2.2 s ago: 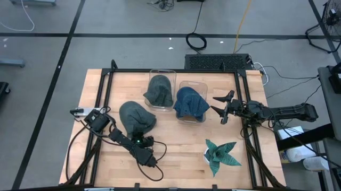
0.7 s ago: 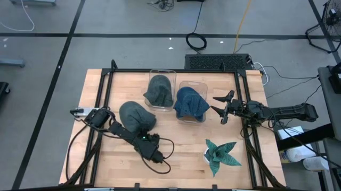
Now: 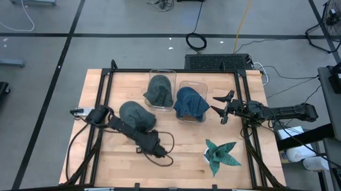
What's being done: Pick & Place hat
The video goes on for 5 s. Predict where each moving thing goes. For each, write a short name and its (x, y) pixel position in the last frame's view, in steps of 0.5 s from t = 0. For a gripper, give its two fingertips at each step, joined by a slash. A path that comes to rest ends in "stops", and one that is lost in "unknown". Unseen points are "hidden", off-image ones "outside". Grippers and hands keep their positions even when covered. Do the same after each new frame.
gray-green bucket hat: (136, 118) (136, 118) (136, 118) (136, 118) (137, 119) (138, 124) (139, 132) (139, 138) (138, 137) (135, 135) (134, 135)
robot's left gripper: (138, 128)/(138, 134) (139, 114)/(142, 120) (139, 112)/(140, 119) (143, 114)/(143, 123) (143, 117)/(143, 118) (142, 122)/(142, 123) (139, 128)/(139, 128) (139, 129)/(139, 129) (142, 130)/(142, 130) (141, 131)/(141, 131) (141, 131)/(141, 135)

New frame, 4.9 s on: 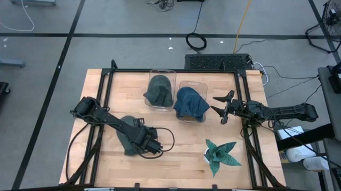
gray-green bucket hat: (134, 135) (134, 135) (134, 136) (134, 137) (133, 137) (127, 138) (131, 128) (138, 113) (146, 97) (154, 88) (159, 85)
robot's left gripper: (141, 132)/(142, 134) (137, 130)/(138, 136) (134, 132)/(134, 133) (138, 131)/(138, 131) (136, 133)/(136, 133) (126, 133)/(126, 133) (128, 127)/(128, 128) (137, 109)/(137, 109) (147, 90)/(147, 90) (151, 78)/(151, 78) (159, 75)/(159, 75)

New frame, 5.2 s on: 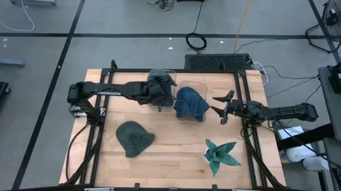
robot's left gripper: (161, 76)/(161, 76) (160, 80)/(160, 80) (162, 88)/(162, 88) (161, 91)/(161, 91) (163, 91)/(160, 91) (165, 91)/(158, 91) (167, 83)/(160, 85) (163, 74)/(159, 78) (149, 60)/(153, 69) (147, 64)/(154, 74) (151, 89)/(155, 99)

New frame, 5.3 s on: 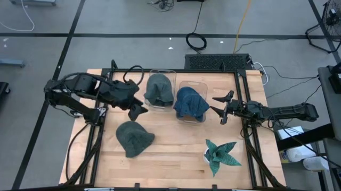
dark green bucket hat: (134, 138) (134, 138) (134, 138) (134, 138) (134, 138) (134, 138) (134, 138) (138, 138) (141, 135) (138, 136) (142, 128)
robot's left gripper: (144, 102)/(149, 109) (130, 112)/(137, 117) (133, 121)/(140, 128) (123, 126)/(130, 133) (124, 129)/(131, 136) (126, 132)/(131, 138) (129, 133)/(131, 136) (129, 136)/(130, 136) (137, 129)/(137, 129) (135, 128)/(135, 128) (137, 122)/(137, 122)

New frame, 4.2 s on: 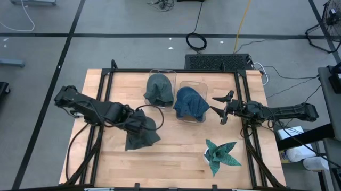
dark green bucket hat: (142, 133) (135, 137) (146, 121) (153, 97) (154, 76) (156, 74) (158, 80) (158, 85) (159, 89) stops
robot's left gripper: (136, 126)/(136, 126) (133, 129)/(133, 129) (142, 114)/(142, 114) (147, 88)/(147, 88) (152, 69)/(152, 69) (153, 65)/(153, 65) (156, 71)/(156, 71) (157, 78)/(157, 78) (161, 85)/(161, 85) (160, 89)/(160, 89) (162, 86)/(162, 90)

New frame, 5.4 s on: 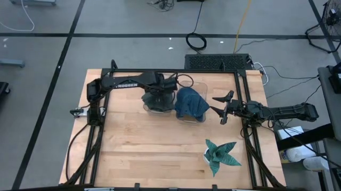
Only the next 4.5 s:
robot's left gripper: (158, 86)/(159, 98) (158, 89)/(159, 102) (145, 94)/(147, 108) (133, 96)/(139, 108) (132, 103)/(137, 114) (133, 110)/(136, 121) (137, 112)/(139, 123) (138, 112)/(140, 122) (140, 98)/(144, 108) (140, 88)/(146, 98)

